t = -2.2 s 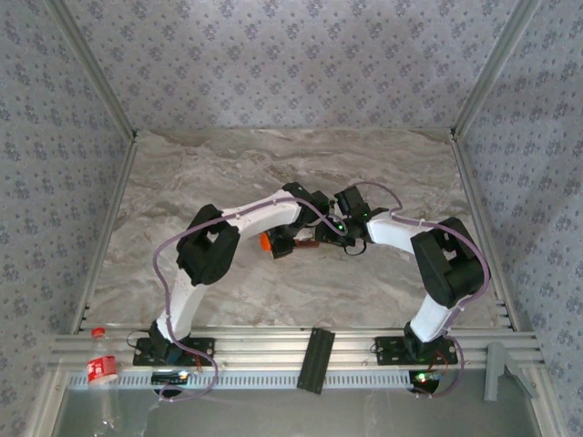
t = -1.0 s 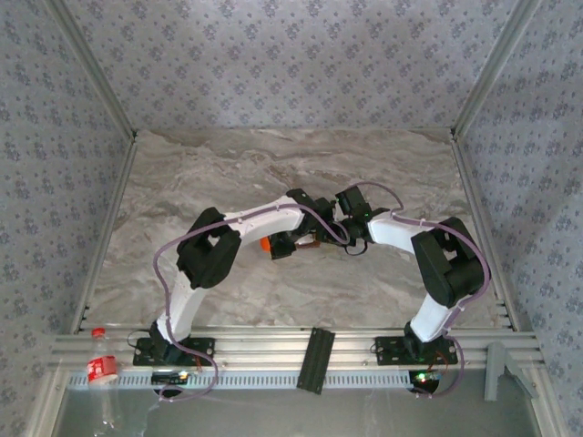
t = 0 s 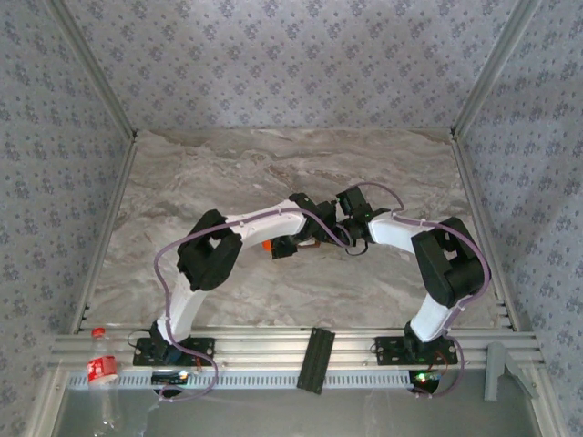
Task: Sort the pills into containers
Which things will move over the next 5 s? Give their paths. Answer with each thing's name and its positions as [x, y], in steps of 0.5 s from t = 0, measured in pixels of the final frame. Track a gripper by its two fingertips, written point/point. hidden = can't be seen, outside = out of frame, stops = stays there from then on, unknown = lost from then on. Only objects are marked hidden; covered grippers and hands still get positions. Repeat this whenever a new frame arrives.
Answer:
orange pill bottle: [280, 243] [280, 245] [275, 243] [272, 243] [274, 244] [277, 230] [285, 205] [292, 180] [289, 164] [285, 164] [285, 171]
orange bottle cap: hidden hidden hidden hidden hidden [364, 226] [364, 226] [364, 226] [364, 226] [363, 217] [361, 203]
small peach pill: hidden [308, 266] [303, 280] stops
robot's left gripper: [269, 235]/[272, 251] [269, 237]/[273, 253] [265, 238]/[270, 254] [263, 237]/[271, 252] [264, 239]/[273, 253] [271, 236]/[281, 248] [285, 207]/[297, 218] [295, 174]/[309, 185] [296, 158]/[308, 171] stops
robot's right gripper: [318, 237]/[326, 239] [318, 237]/[326, 238] [318, 236]/[326, 238] [319, 238]/[327, 240] [318, 234]/[329, 236] [323, 218]/[338, 222] [349, 214]/[368, 219] [359, 213]/[381, 217] [356, 220]/[378, 223] [356, 224]/[376, 226] [359, 224]/[372, 225]

